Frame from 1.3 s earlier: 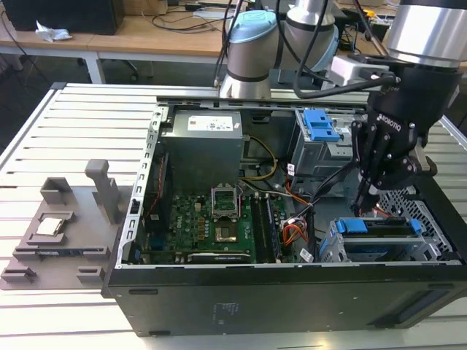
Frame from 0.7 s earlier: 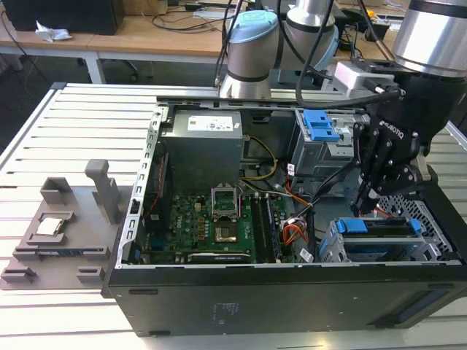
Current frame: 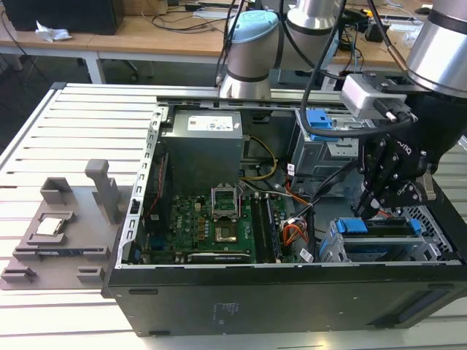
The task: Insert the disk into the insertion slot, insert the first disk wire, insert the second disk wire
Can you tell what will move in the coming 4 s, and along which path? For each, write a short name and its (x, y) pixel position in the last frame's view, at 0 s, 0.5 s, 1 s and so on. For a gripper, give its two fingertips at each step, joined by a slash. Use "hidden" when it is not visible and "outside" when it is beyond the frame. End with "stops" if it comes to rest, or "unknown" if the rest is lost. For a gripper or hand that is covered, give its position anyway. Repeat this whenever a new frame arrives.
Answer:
gripper: (366, 210)/(367, 212) (370, 212)/(372, 214) (375, 214)/(377, 217) (379, 215)/(381, 217) (381, 214)/(382, 217) (382, 214)/(383, 217) (382, 216)/(384, 218) (383, 220)/(385, 222) (382, 217)/(386, 224)

